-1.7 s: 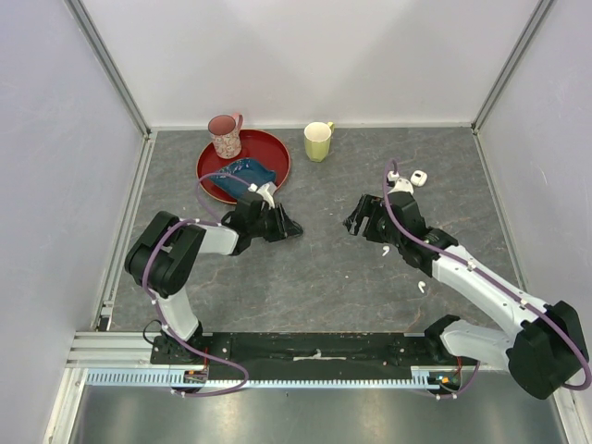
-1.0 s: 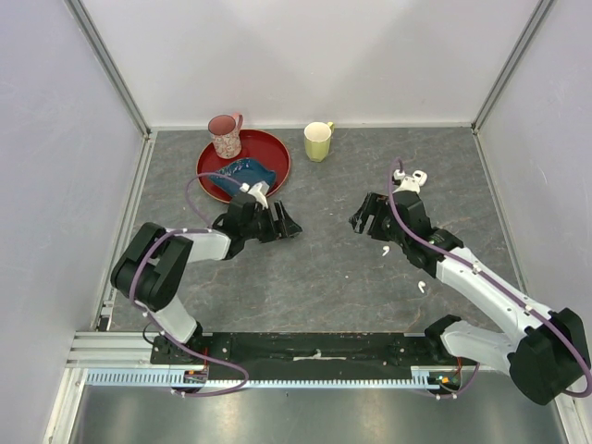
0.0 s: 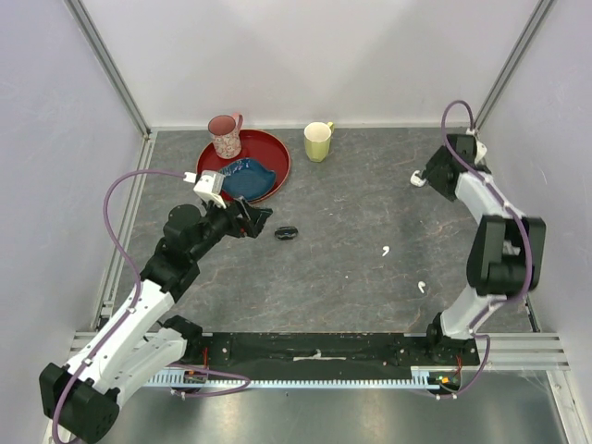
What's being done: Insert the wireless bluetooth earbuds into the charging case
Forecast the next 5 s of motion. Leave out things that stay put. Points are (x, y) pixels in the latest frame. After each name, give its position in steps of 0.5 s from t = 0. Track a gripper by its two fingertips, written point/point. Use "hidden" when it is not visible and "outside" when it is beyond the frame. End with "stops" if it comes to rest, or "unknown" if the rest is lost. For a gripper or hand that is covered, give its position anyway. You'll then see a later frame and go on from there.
white charging case: (419, 178) (419, 178) (418, 178) (417, 179) (385, 175) (344, 188) (321, 220) hidden (311, 228) (310, 227) (300, 227)
robot's left gripper: (247, 204)/(270, 209) (244, 212)/(268, 218) (244, 214)/(268, 220) (243, 216)/(268, 221) (246, 217)/(270, 221) (254, 218)/(276, 220) (275, 217)/(291, 224) (291, 226)/(302, 236) (307, 230)/(316, 241) (313, 230)/(319, 236) (317, 232)/(320, 235)
robot's right gripper: (424, 179)/(442, 192) (412, 176)/(431, 185) (409, 179)/(427, 186) (413, 180)/(425, 184) (378, 179)/(391, 181) (343, 197)/(354, 190) (324, 231)/(330, 216) (322, 239)/(326, 223) (317, 240)/(320, 223) stops

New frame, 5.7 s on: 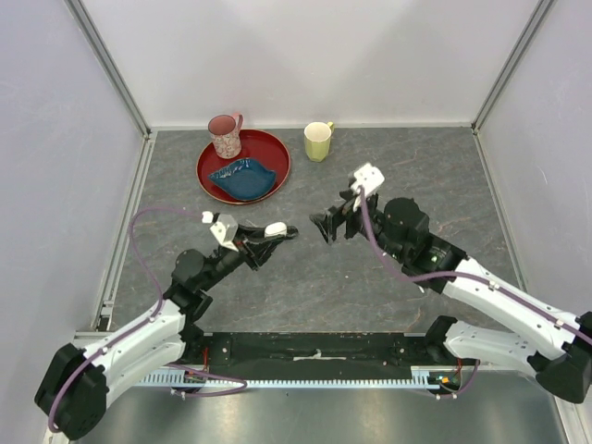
white charging case: (276, 229) (273, 233) (271, 236) (271, 238) (270, 238) (269, 238) (271, 237) (272, 237) (272, 238) (278, 241) (282, 242)
robot's left gripper: (279, 229)/(284, 234) (270, 229)/(275, 236) (276, 231)/(281, 239) (279, 232)/(283, 240) (280, 230)/(285, 239) (282, 231)/(287, 240) (283, 232)/(286, 239) (283, 232)/(287, 240) (283, 233)/(287, 240) (286, 236)/(290, 244) (293, 239)/(296, 246)
robot's right gripper: (312, 215)/(339, 194) (279, 223)/(290, 225) (275, 231)/(278, 241) (273, 235)/(274, 243) (274, 234)/(274, 242) (272, 238)/(271, 246) (273, 235)/(272, 243) (273, 236)/(273, 244) (275, 234)/(281, 244) (289, 234)/(305, 226) (290, 246)/(307, 236)

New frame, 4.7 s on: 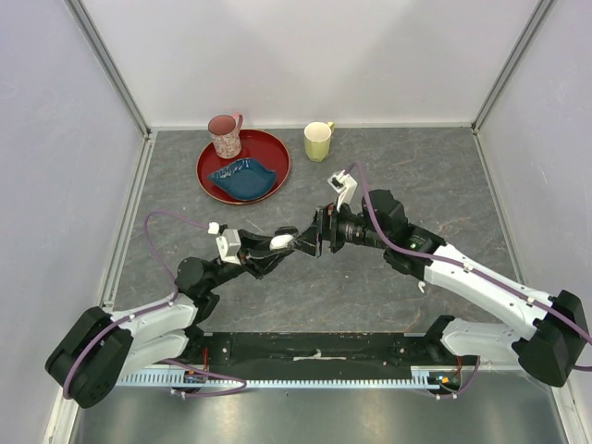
white charging case: (281, 242) (282, 242) (278, 246) (275, 251) stops
robot's left gripper: (291, 240)/(294, 247) (294, 240)/(297, 247) (291, 246)/(293, 255) (285, 251)/(288, 260) stops
robot's right gripper: (290, 244)/(306, 234) (290, 245)/(308, 235) (288, 234)/(303, 225) (299, 216)/(314, 210) (304, 241)/(317, 230) (288, 252)/(300, 240) (283, 258)/(295, 244) (282, 260)/(295, 246) (277, 251)/(289, 237) (277, 249)/(290, 235) (318, 204)/(336, 197)

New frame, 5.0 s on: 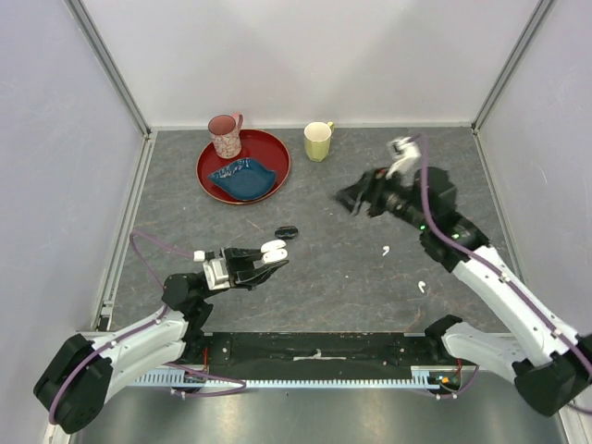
white charging case: (274, 252) (263, 255) (261, 256) (259, 256) (259, 256) (259, 255) stops
white earbud: (422, 287) (422, 287) (422, 287) (422, 287) (421, 287) (418, 285) (399, 278) (368, 270) (354, 261) (345, 252) (342, 250)
robot's left gripper: (285, 250)/(287, 259) (275, 252)/(279, 261) (272, 252)/(276, 262) (272, 251)/(276, 260) (272, 251)/(276, 260) (272, 250)/(275, 260) (270, 249)/(274, 259) stops
robot's right gripper: (333, 193)/(352, 190) (408, 242)/(428, 254) (418, 258)/(434, 270) (414, 272)/(429, 284) (415, 278)/(425, 287) (415, 279)/(421, 283) (406, 276)/(408, 278) (368, 269)/(370, 271) (344, 245)/(347, 247) (340, 238)/(351, 245) (336, 243)/(348, 248)

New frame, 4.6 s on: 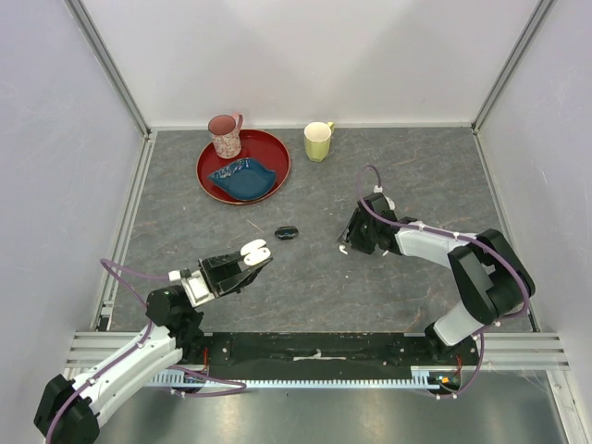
robot's right gripper: (341, 239)/(352, 245) (333, 245)/(345, 249) (329, 248)/(341, 252) (326, 250)/(338, 254) (336, 248)/(347, 252) (335, 241)/(345, 244) (334, 245)/(344, 248) stops

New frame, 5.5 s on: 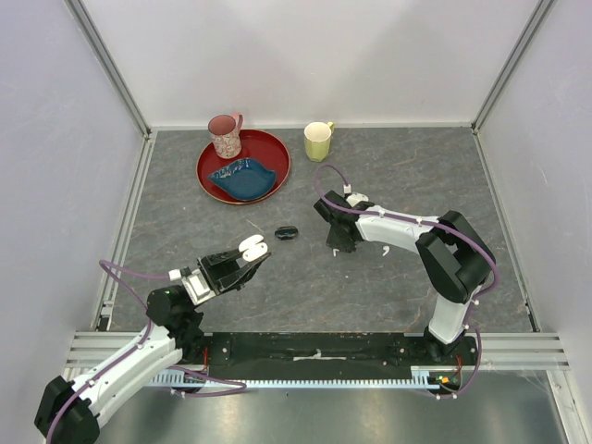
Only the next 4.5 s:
white charging case: (253, 248) (255, 247) (259, 243) (263, 240) stops
white earbud: (335, 251) (333, 247) (324, 227) (312, 211) (282, 225) (267, 240) hidden hidden hidden hidden
robot's left gripper: (265, 243)/(270, 251) (266, 243)/(271, 251) (269, 238)/(274, 246) (274, 237)/(279, 245) stops
robot's right gripper: (335, 246)/(341, 248) (336, 248)/(340, 249) (326, 220)/(329, 221) (313, 202)/(316, 202) (282, 220)/(284, 218) (267, 234)/(269, 232) (266, 233)/(269, 231) (263, 235)/(266, 233) stops

